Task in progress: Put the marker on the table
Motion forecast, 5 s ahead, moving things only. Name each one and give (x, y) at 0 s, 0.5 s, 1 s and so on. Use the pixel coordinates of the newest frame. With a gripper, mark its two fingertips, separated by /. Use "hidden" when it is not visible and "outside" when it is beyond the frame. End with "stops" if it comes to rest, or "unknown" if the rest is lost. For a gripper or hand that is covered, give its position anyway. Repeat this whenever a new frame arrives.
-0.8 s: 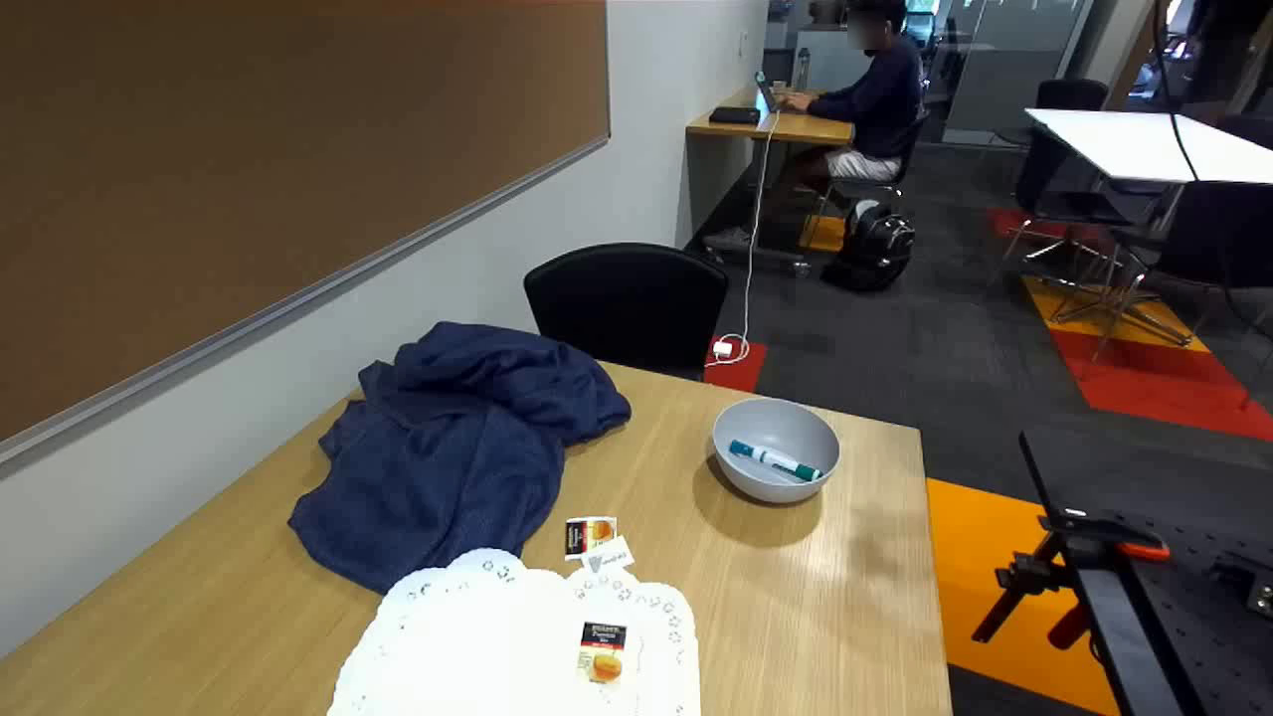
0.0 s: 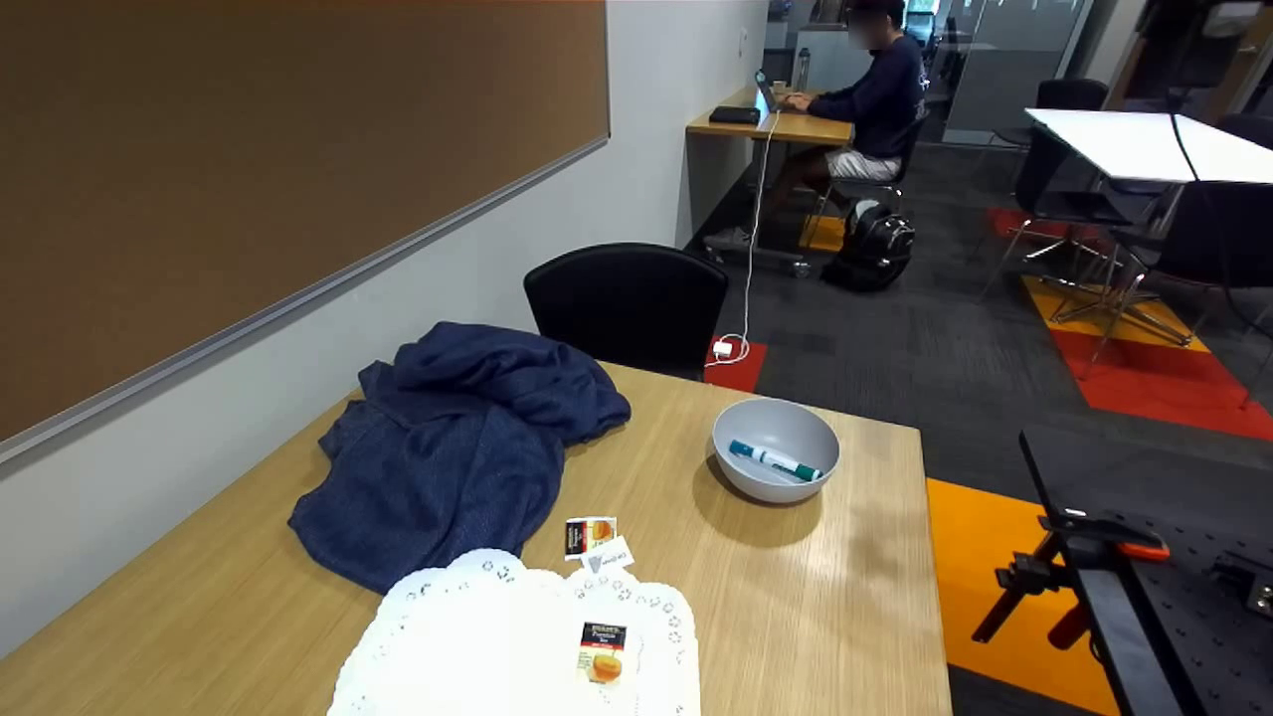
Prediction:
gripper: (1136, 98)/(1187, 86) (960, 136)/(955, 151) (859, 224)/(839, 254) (851, 296)/(829, 329) (847, 304)/(824, 337) (833, 333)/(811, 369) (802, 376)/(782, 414) (789, 405)/(769, 439) (779, 426)/(759, 461) (763, 450)/(750, 475) (752, 462)/(747, 470)

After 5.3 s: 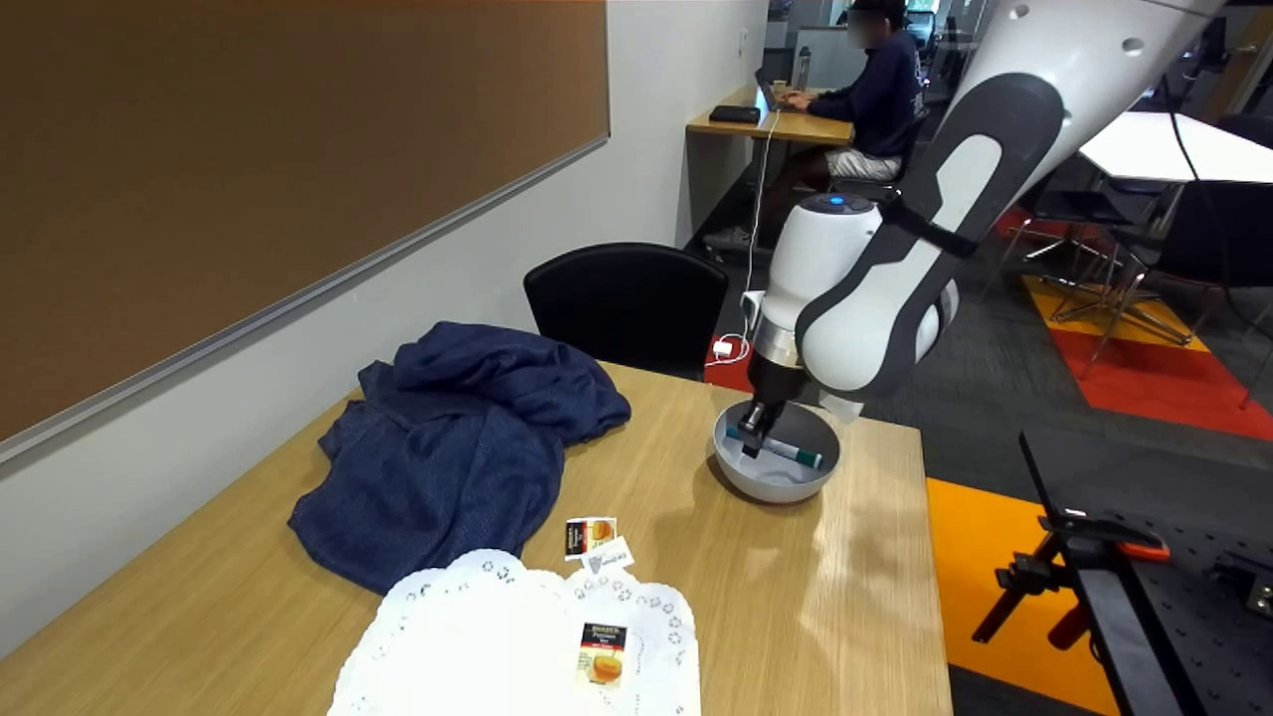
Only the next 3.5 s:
green and white marker: (774, 445) (769, 401) (743, 411) (712, 434) (680, 457) (665, 508) stops
gripper: (755, 445)/(750, 453) (754, 396)/(749, 405) (711, 381)/(703, 389) (691, 407)/(681, 413) (672, 454)/(662, 461) (659, 476)/(640, 490) (663, 460)/(618, 495) (686, 428)/(639, 471)

